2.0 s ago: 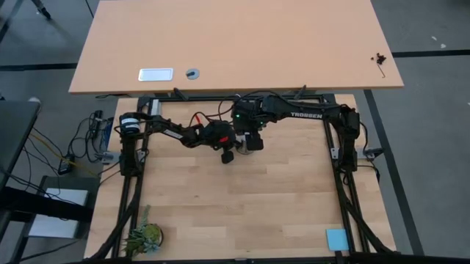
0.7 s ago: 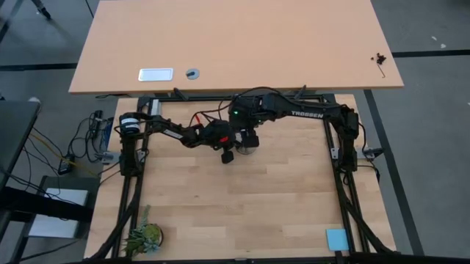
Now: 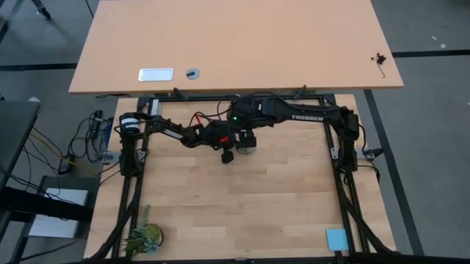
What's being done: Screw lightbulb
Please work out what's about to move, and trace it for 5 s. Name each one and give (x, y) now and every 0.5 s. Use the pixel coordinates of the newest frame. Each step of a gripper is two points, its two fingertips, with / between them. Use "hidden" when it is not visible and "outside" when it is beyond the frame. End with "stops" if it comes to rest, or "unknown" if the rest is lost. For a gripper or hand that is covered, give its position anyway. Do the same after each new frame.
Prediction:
robot's right gripper: (239, 132)/(239, 118) (245, 136)/(242, 122) (246, 139)/(245, 126) (244, 140)/(249, 131) (246, 138)/(247, 122) (246, 139)/(244, 127) (243, 139)/(247, 131) (242, 136)/(241, 121) (247, 139)/(244, 128) (243, 138)/(246, 129) (247, 135)/(243, 125)

